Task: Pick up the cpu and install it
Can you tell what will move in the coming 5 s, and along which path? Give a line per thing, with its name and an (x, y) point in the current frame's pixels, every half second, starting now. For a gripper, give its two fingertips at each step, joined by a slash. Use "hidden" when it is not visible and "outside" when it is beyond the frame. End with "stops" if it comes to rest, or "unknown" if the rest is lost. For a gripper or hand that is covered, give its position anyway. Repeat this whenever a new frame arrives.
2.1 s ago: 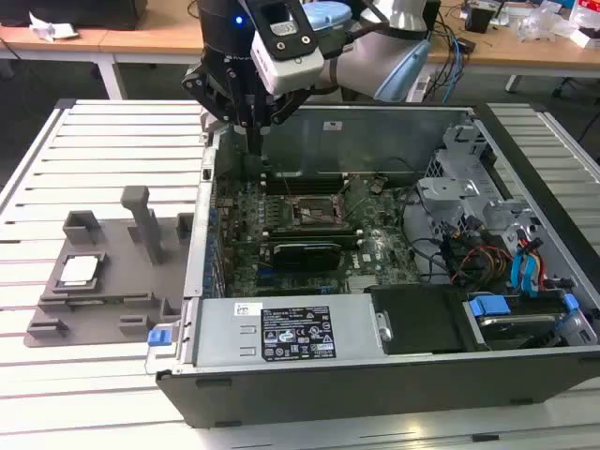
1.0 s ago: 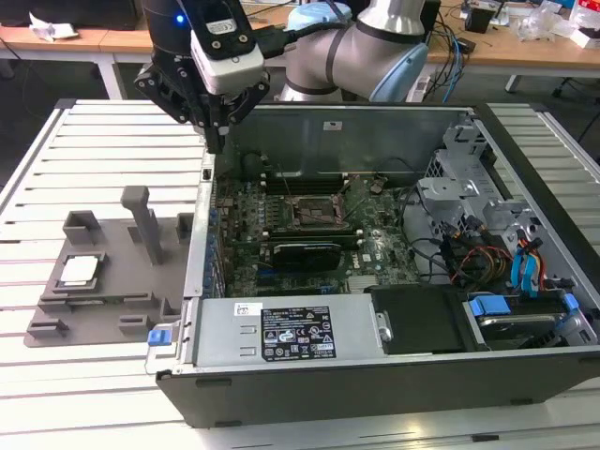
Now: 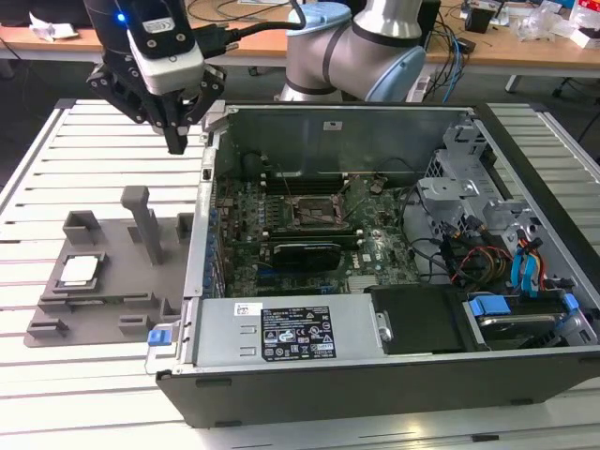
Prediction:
gripper: (187, 157)/(187, 157) (175, 157)/(175, 157) (164, 157)/(163, 157) (150, 157)/(150, 157) (135, 158)/(134, 158) (109, 158)/(108, 158) (91, 159)/(90, 159) (80, 159)/(79, 159) (68, 159)/(67, 159) (56, 159)/(55, 159) (44, 160)/(43, 160)

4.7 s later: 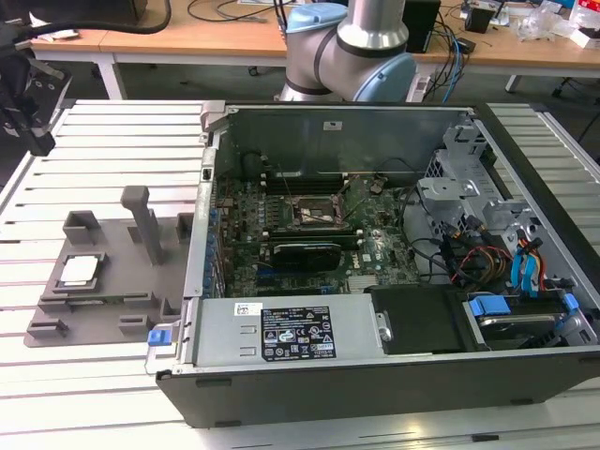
gripper: (53, 159)/(52, 159) (40, 160)/(39, 160) (29, 160)/(28, 160) (27, 160)/(26, 160) (26, 160)/(26, 160) (26, 160)/(26, 160) (27, 160)/(25, 160) (45, 159)/(4, 158) (49, 158)/outside (48, 161)/outside (48, 161)/outside

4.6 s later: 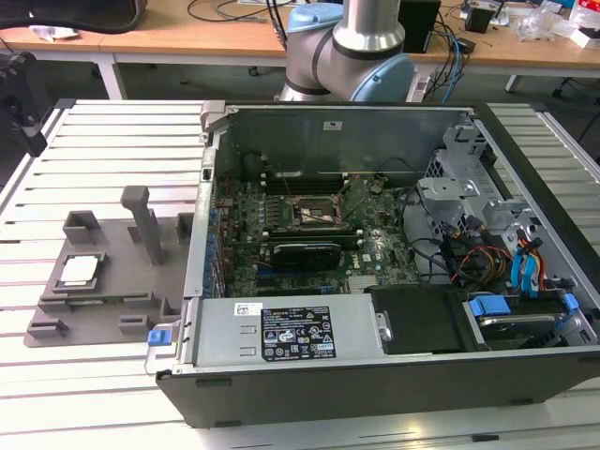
gripper: (48, 161)/outside (48, 162)/outside (51, 166)/outside (53, 170)/(2, 170) (55, 172)/(3, 173) (56, 174)/(5, 175) (57, 176)/(7, 177) (59, 180)/(9, 180) (60, 181)/(10, 182) (61, 184)/(12, 184) (63, 186)/(14, 187)

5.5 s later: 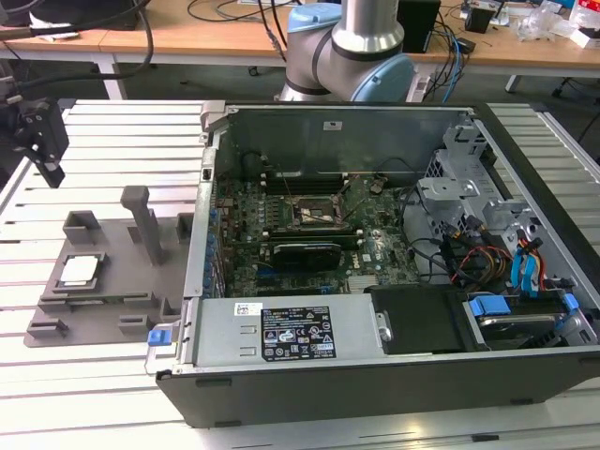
gripper: (65, 190)/(17, 191) (67, 193)/(19, 194) (69, 196)/(21, 196) (69, 197)/(22, 198) (71, 200)/(24, 201) (73, 202)/(26, 203) (74, 205)/(27, 205) (75, 206)/(29, 207) (77, 209)/(31, 210) (78, 212)/(33, 212) (80, 214)/(34, 215)

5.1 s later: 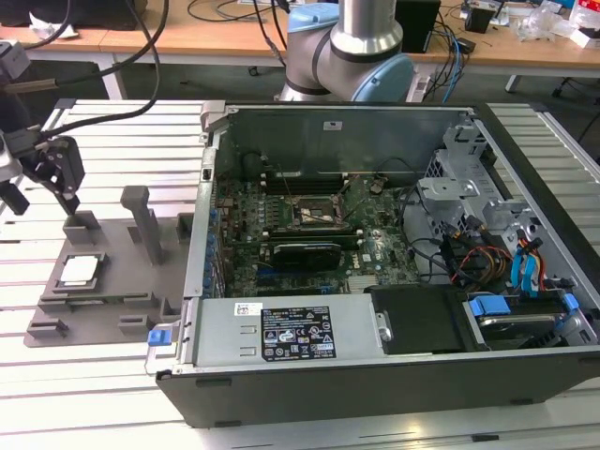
gripper: (80, 215)/(35, 216) (81, 217)/(36, 217) (82, 218)/(38, 219) (83, 220)/(39, 221) (84, 222)/(40, 223) (85, 223)/(41, 224) (86, 225)/(43, 226) (88, 228)/(45, 229) (89, 231)/(47, 232) (91, 233)/(48, 234) (92, 235)/(50, 236)

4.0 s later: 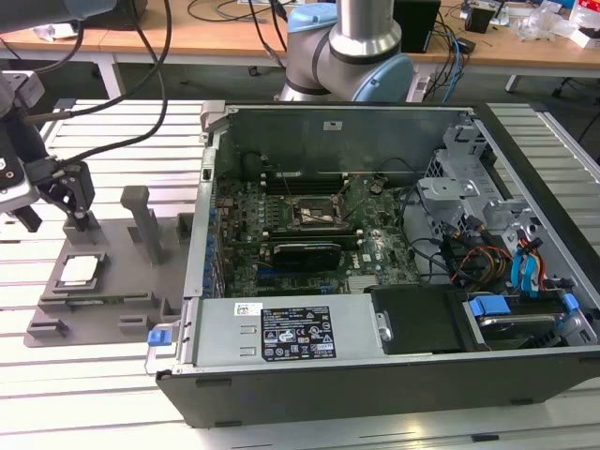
gripper: (89, 231)/(47, 232) (91, 233)/(48, 234) (92, 235)/(50, 236) (95, 241)/(54, 242) (98, 245)/(58, 246) (99, 248)/(59, 249) (100, 249)/(60, 250) (101, 251)/(61, 252) (103, 254)/(64, 255) (104, 257)/(65, 258) (104, 267)/(65, 268)

